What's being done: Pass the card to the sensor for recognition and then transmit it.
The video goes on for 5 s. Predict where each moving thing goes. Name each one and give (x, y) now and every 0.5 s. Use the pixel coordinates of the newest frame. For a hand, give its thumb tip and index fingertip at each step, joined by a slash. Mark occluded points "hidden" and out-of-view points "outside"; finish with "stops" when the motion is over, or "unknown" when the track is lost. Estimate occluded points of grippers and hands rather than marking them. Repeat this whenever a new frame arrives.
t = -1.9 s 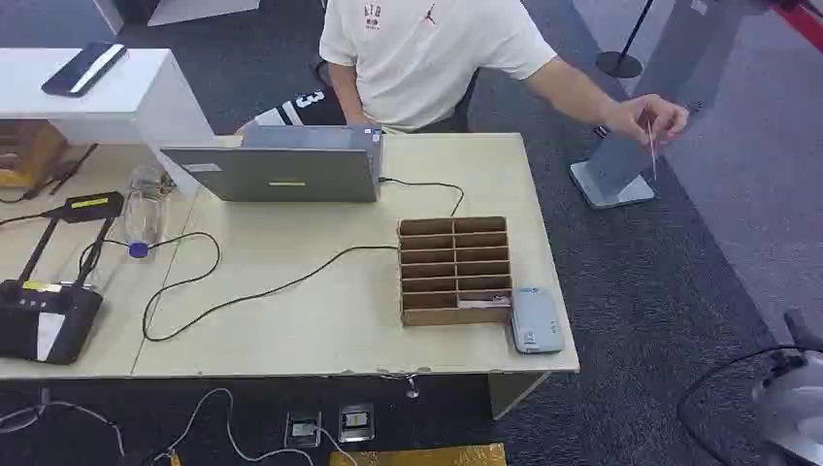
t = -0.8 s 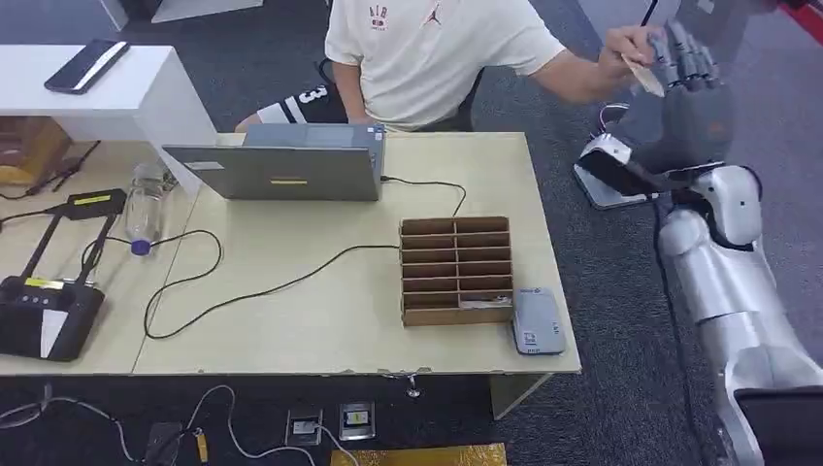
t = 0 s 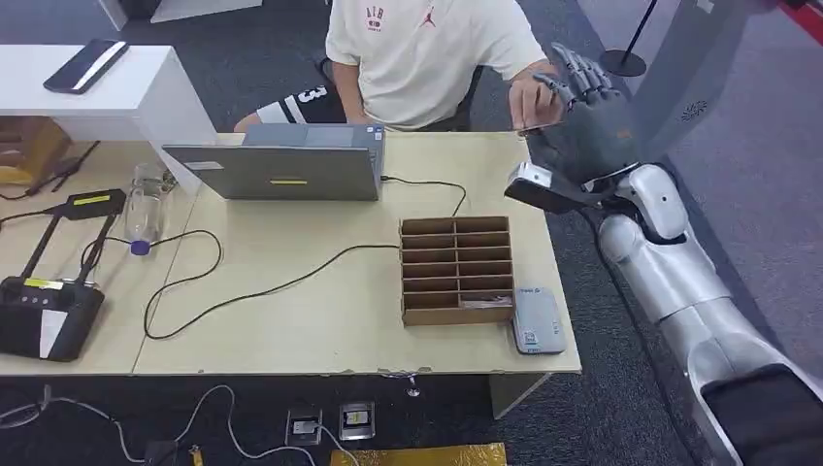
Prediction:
printed ID card: (540, 126) (552, 120) (558, 171) (565, 223) (566, 263) (560, 287) (562, 284) (569, 264) (576, 244) (586, 169) (565, 114)
grey robot hand: (535, 134)/(536, 77) (540, 131)/(540, 113) (547, 182)/(547, 165) (554, 232)/(554, 217) (556, 273)/(556, 259) (550, 300)/(549, 286) (551, 298)/(551, 283) (557, 277)/(558, 262) (563, 257)/(564, 240) (571, 183)/(574, 166) (552, 130)/(554, 111)
human hand on the right: (518, 127)/(530, 125) (494, 108)/(503, 98) (498, 147)/(517, 145) (503, 185)/(531, 192) (505, 209)/(540, 221) (504, 211)/(539, 224) (503, 210)/(537, 226) (500, 208)/(534, 226) (497, 207)/(531, 226) (499, 150)/(515, 178) (517, 111)/(525, 122)
human hand on the left: (377, 126)/(368, 138) (377, 126)/(368, 138) (364, 126)/(357, 137) (352, 125)/(347, 137) (345, 125)/(341, 136) (347, 125)/(343, 136) (362, 125)/(357, 136) (386, 126)/(379, 136) (410, 127)/(401, 136) stops

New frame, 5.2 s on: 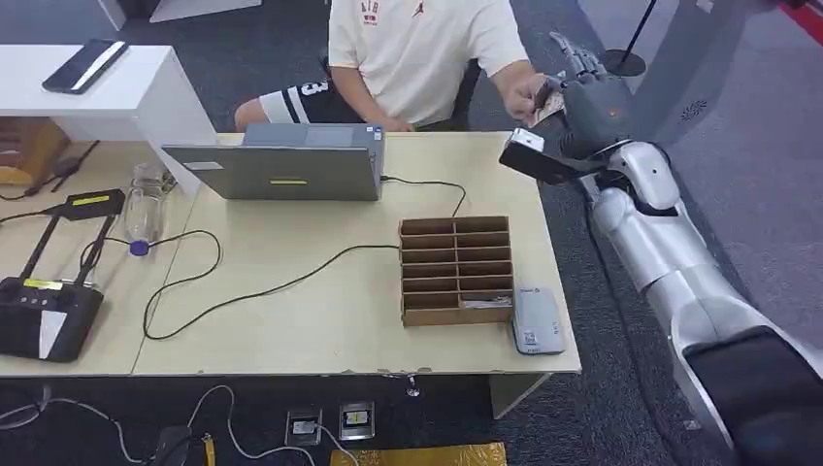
printed ID card: (548, 107) (523, 120) (489, 137) (455, 154) (428, 167) stops
grey robot hand: (538, 124)/(538, 103) (523, 133)/(521, 109) (516, 162)/(530, 117) (510, 192)/(538, 125) (503, 223)/(544, 138) (499, 255)/(538, 172) (493, 284)/(528, 203) (491, 307)/(515, 226) (493, 329)/(501, 249) (491, 330)/(490, 253) (489, 329)/(484, 257)
human hand on the right: (527, 109)/(539, 106) (511, 121)/(530, 131) (486, 136)/(503, 147) (461, 150)/(476, 163) (441, 162)/(454, 175) stops

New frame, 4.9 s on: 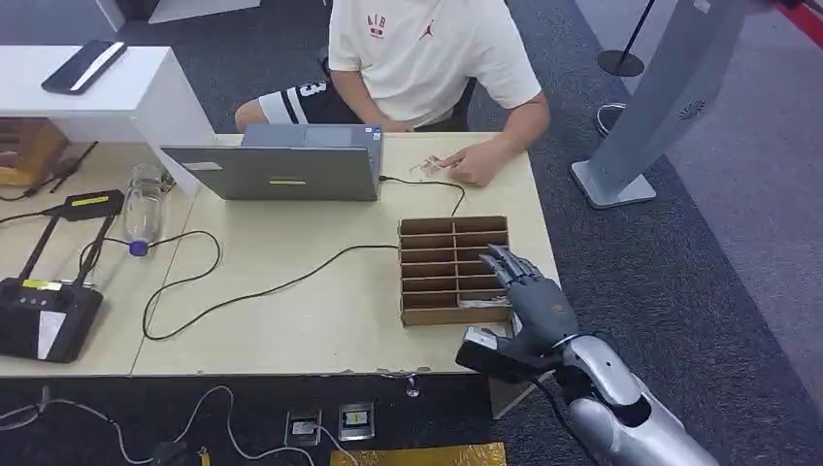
white card: (485, 304) (485, 304) (485, 304) (485, 304) (485, 304) (485, 304) (485, 304) (486, 309) (487, 309) (518, 207) (520, 138)
grey robot hand: (490, 331)/(482, 256) (485, 323)/(490, 263) (480, 315)/(498, 269) (476, 308)/(507, 275) (479, 312)/(493, 262) (480, 314)/(487, 256) (477, 310)/(485, 266) (478, 317)/(482, 305) (481, 317)/(484, 305) (519, 216)/(522, 194) (522, 148)/(519, 128)
human hand on the right: (440, 163)/(453, 175) (440, 163)/(453, 175) (441, 163)/(453, 175) (441, 163)/(453, 175) (441, 163)/(453, 175) (441, 163)/(453, 175) (441, 163)/(453, 175) (441, 163)/(453, 175) (451, 140)/(457, 156) (464, 125)/(463, 139) (489, 116)/(503, 122)

